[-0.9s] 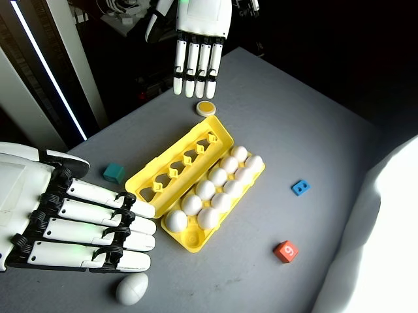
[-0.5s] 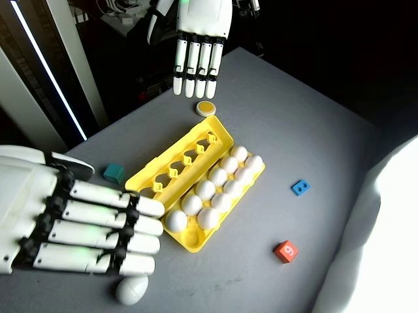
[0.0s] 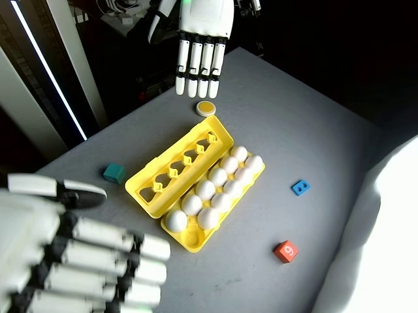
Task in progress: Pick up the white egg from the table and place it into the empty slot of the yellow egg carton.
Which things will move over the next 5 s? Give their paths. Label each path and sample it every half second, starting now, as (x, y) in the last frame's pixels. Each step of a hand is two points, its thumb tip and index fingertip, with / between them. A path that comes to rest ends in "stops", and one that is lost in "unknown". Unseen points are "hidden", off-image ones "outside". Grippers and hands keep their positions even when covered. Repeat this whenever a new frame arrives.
white egg: hidden (132, 289) (132, 289) (132, 289) (132, 289) (132, 289) hidden hidden (191, 231) stops
left robot hand: (106, 196)/(170, 250) (116, 231)/(170, 294) (123, 249)/(156, 307) (129, 253)/(156, 305) (132, 260)/(154, 300) (129, 270)/(148, 295) (135, 265)/(156, 286) (157, 243)/(179, 264) (179, 221)/(201, 242) (187, 209)/(214, 234) (193, 201)/(226, 231)

